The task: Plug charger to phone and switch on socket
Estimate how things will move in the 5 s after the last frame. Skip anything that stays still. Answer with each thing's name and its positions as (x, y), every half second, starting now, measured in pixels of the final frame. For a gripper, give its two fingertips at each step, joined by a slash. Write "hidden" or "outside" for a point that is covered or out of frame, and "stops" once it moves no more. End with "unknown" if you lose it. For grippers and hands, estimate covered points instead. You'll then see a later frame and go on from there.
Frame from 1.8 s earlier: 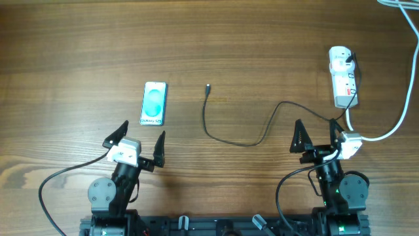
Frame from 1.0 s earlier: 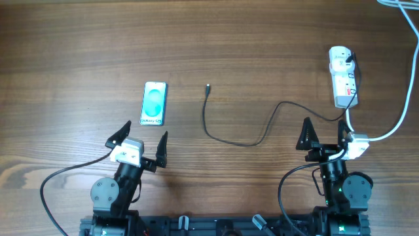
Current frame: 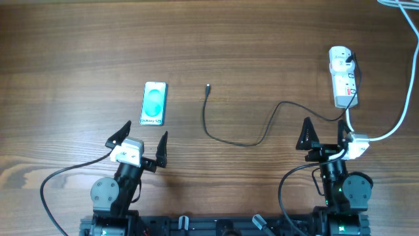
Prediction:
blue-screen Galaxy phone: (153, 104) (153, 104) (153, 104) (153, 104) (153, 104) (153, 104) (153, 104) (154, 104) (155, 104) (156, 105) (162, 105)
robot's left gripper: (131, 122)/(166, 132) (136, 125)/(168, 134) (134, 108)/(167, 112) (134, 83)/(168, 83) (136, 86)/(168, 83) (136, 99)/(165, 97) (138, 106)/(166, 105) (142, 105)/(167, 105) (148, 106)/(168, 105) (149, 105)/(167, 104) (151, 108)/(168, 106)
robot's right gripper: (307, 118)/(339, 120) (282, 127)/(308, 122) (279, 120)/(307, 112) (290, 111)/(321, 109) (278, 98)/(304, 102) (273, 97)/(299, 99) (267, 99)/(294, 99) stops

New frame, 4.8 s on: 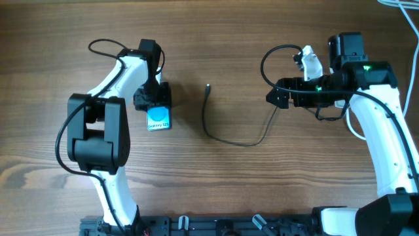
blue-screen Galaxy phone: (156, 108) (170, 100) (183, 91) (196, 83) (200, 82) (204, 82) (209, 82) (209, 82) (204, 83) (192, 88) (181, 94)
robot's left gripper: (150, 110)/(168, 108) (150, 93)/(168, 89) (167, 87)/(183, 78) (191, 91)/(201, 74) (206, 92)/(211, 70) (208, 93)/(211, 67) (207, 92)/(209, 66) (207, 92)/(209, 66) (200, 93)/(204, 69) (157, 108)/(166, 88) (167, 108)/(174, 87)
robot's right gripper: (268, 99)/(295, 98) (268, 99)/(295, 98) (268, 98)/(295, 99) (268, 98)/(295, 100) (272, 98)/(300, 102) (272, 98)/(300, 102) (272, 98)/(300, 102) (272, 98)/(300, 102) (272, 98)/(300, 102) (271, 95)/(298, 100) (222, 88)/(240, 92)

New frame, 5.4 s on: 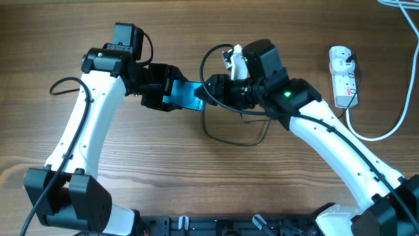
blue-screen Galaxy phone: (180, 94) (183, 93) (185, 92) (185, 92) (187, 90) (202, 86) (215, 94) (237, 81) (206, 51) (199, 44) (197, 43)
robot's left gripper: (181, 105)/(186, 83) (186, 105)/(191, 83) (186, 104)/(190, 82) (185, 103)/(190, 81) (184, 110)/(192, 75) (173, 108)/(189, 77) (169, 103)/(192, 79) (180, 89)/(200, 67) (195, 63)/(205, 36) (193, 51)/(196, 35) (193, 45)/(194, 36)
robot's right gripper: (196, 93)/(210, 96) (182, 99)/(190, 101) (185, 99)/(187, 100) (186, 98)/(186, 98) (184, 96)/(185, 97) (199, 92)/(200, 92) (215, 101)/(215, 101) (236, 86)/(236, 87) (205, 53)/(206, 54) (196, 44)/(196, 44) (194, 46)/(195, 47)

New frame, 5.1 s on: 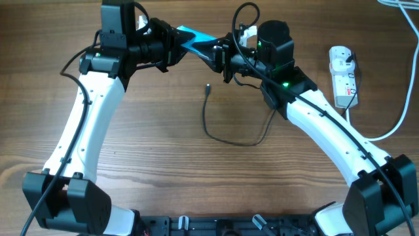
blue-screen Galaxy phone: (197, 43) (193, 44) (192, 64) (175, 74) (149, 68) (125, 59) stops
black charger cable: (276, 109) (276, 109) (276, 109) (276, 109) (276, 109) (276, 109) (276, 109) (276, 109) (279, 112) (282, 115) (284, 117)
robot's left gripper: (193, 44)/(194, 36) (192, 40)/(192, 39) (188, 51)/(188, 50) (162, 68)/(162, 68) (154, 50)/(154, 50) (121, 51)/(121, 51) stops
robot's right gripper: (194, 46)/(194, 47) (194, 44)/(194, 52) (198, 47)/(204, 69) (228, 77)/(244, 88) (225, 83)/(243, 84) (208, 82)/(217, 83) (202, 90)/(208, 91) (206, 90)/(212, 90) (206, 90)/(208, 90) (226, 95)/(227, 95) (218, 95)/(222, 95)

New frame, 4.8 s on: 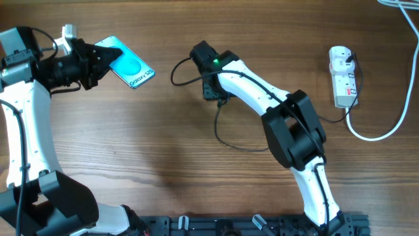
blue-screen Galaxy phone: (125, 62) (125, 62) (126, 64) (152, 68) (168, 70) (179, 71) (190, 72) stops
black charger cable: (284, 117) (283, 118) (275, 114) (277, 125) (275, 130) (271, 132) (267, 134) stops
robot's left gripper: (121, 54)/(121, 53) (121, 54)/(121, 53) (122, 55)/(122, 54) (151, 59)/(151, 58) (164, 54)/(164, 54) (183, 58)/(183, 58) (193, 61)/(193, 61) stops
robot's right gripper: (221, 94)/(221, 94) (218, 95)/(218, 95) (201, 92)/(202, 92) (218, 101)/(218, 101) (224, 124)/(224, 123) (198, 126)/(198, 126) (198, 116)/(198, 116) (199, 120)/(199, 119) (201, 117)/(201, 117) stops

